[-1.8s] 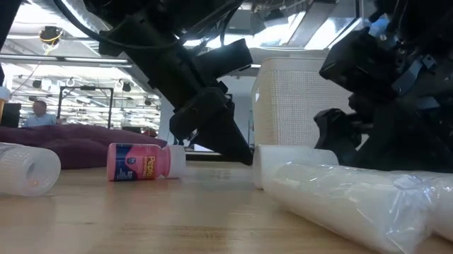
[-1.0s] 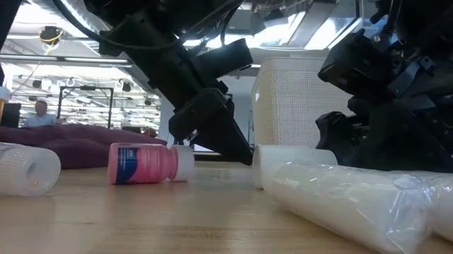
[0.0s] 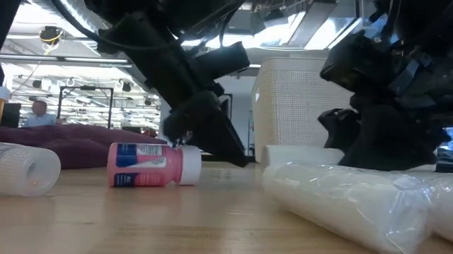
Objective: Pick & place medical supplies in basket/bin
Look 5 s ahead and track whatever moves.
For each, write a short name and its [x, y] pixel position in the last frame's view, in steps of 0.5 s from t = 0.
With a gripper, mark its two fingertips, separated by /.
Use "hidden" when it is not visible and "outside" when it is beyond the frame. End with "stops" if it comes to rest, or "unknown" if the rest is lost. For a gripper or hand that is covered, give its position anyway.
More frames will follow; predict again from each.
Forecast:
white bandage roll: [307, 165] [315, 126] [322, 86] [328, 55] hidden hidden hidden hidden hidden hidden hidden
robot's left gripper: [243, 152]/[246, 165] [208, 95]/[209, 99] [183, 77]/[182, 80] [183, 79]/[182, 82] [178, 86]/[176, 89] stops
robot's right gripper: [322, 197]/[308, 190] [319, 85]/[309, 90] [315, 9]/[315, 14] [338, 63]/[340, 65] [332, 98]/[334, 100] [341, 109]/[349, 110] [375, 127]/[384, 127] [375, 136]/[382, 136] [373, 136]/[383, 136] [362, 126]/[373, 127] [318, 51]/[328, 58]

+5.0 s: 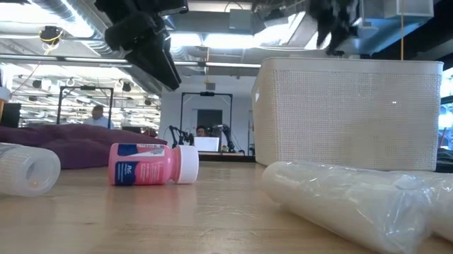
plastic-wrapped gauze roll: [437, 200] [437, 200] [437, 200] [437, 200] [439, 185] [435, 128] hidden hidden hidden hidden hidden
robot's right gripper: [318, 51]/[328, 58] outside [405, 14]/[344, 57] outside/[376, 204] outside/[395, 223] [378, 122]/[366, 121] [299, 1]/[300, 3] [296, 59]/[299, 61] [295, 116]/[298, 117] [290, 124]/[299, 124] [278, 90]/[291, 93]

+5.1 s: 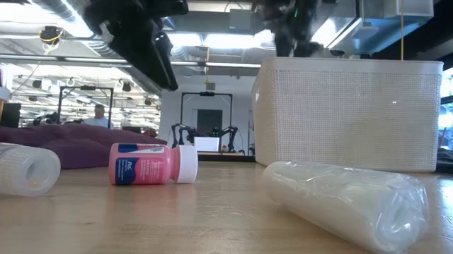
pink medicine bottle with white cap: [153, 164] [153, 164] [153, 164] [153, 164] [157, 164] [163, 164] [168, 150] [205, 82] [282, 3] [323, 46] hidden
robot's left gripper: [176, 90]/[168, 88] [168, 76]/[156, 60] [133, 119]/[116, 110] [120, 151]/[102, 153] [133, 150]/[119, 153] [132, 151]/[118, 153] [133, 151]/[118, 153] [136, 110]/[124, 110] [150, 95]/[142, 96] [162, 92]/[155, 92] [162, 94]/[155, 93]
robot's right gripper: [279, 73]/[291, 76] outside outside [209, 94]/[201, 95] [182, 157]/[177, 152] [184, 182]/[179, 175] [181, 177]/[179, 173] [225, 84]/[220, 90] outside/[296, 6] [334, 43]/[341, 48] [321, 86]/[327, 90]

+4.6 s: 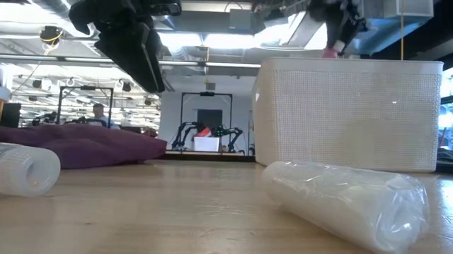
robot's left gripper: [163, 93]/[156, 93] [161, 94]/[153, 93] [160, 94]/[152, 93] [167, 94]/[160, 93] [170, 95]/[164, 95] [170, 95]/[163, 95] [170, 95]/[163, 95] [171, 92]/[164, 92] [165, 80]/[153, 73] [173, 72]/[159, 63] [165, 78]/[148, 71]
robot's right gripper: [331, 52]/[338, 57] [321, 91]/[325, 94] [326, 84]/[329, 86] [371, 104]/[372, 106] [357, 113]/[360, 115] [357, 127]/[359, 128] [355, 127]/[357, 129] [350, 110]/[354, 113] [309, 21]/[314, 32] outside [300, 91]/[290, 108]

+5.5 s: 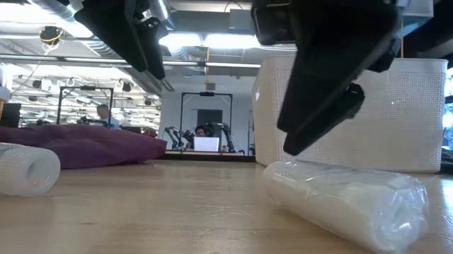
plastic-wrapped gauze roll: [347, 202] [367, 195] [389, 187] [360, 109] [296, 2] hidden hidden hidden hidden hidden hidden
robot's left gripper: [162, 79]/[146, 72] [157, 80]/[140, 70] [156, 81]/[138, 72] [149, 85]/[131, 77] [149, 85]/[131, 76] [149, 85]/[131, 77] [147, 86]/[127, 78] [145, 87]/[126, 79] [150, 86]/[132, 83] [125, 96]/[108, 92] [103, 86]/[75, 73]
robot's right gripper: [280, 145]/[286, 163] [293, 184]/[312, 204] [336, 251]/[335, 248] [299, 63]/[297, 70] [278, 1]/[280, 3] [283, 64]/[286, 65] [273, 105]/[276, 105] [269, 108]/[280, 110] [271, 58]/[281, 62] outside [354, 6]/[329, 32]

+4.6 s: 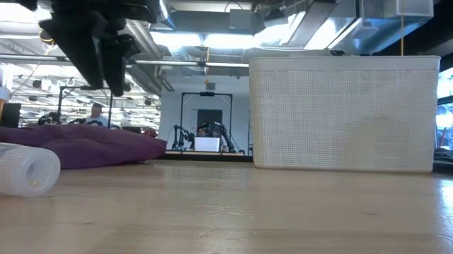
robot's left gripper: [119, 97]/[100, 91] [104, 82]/[74, 70] [99, 23]/outside outside [96, 9]/outside outside [83, 3]/outside outside outside outside outside
robot's right gripper: outside [350, 17]/[327, 41] [342, 24]/[322, 46] [335, 26]/[317, 47] [335, 27]/[317, 47] [335, 27]/[317, 47] [335, 28]/[317, 49] [332, 59]/[315, 77] [329, 53]/[313, 72] stops

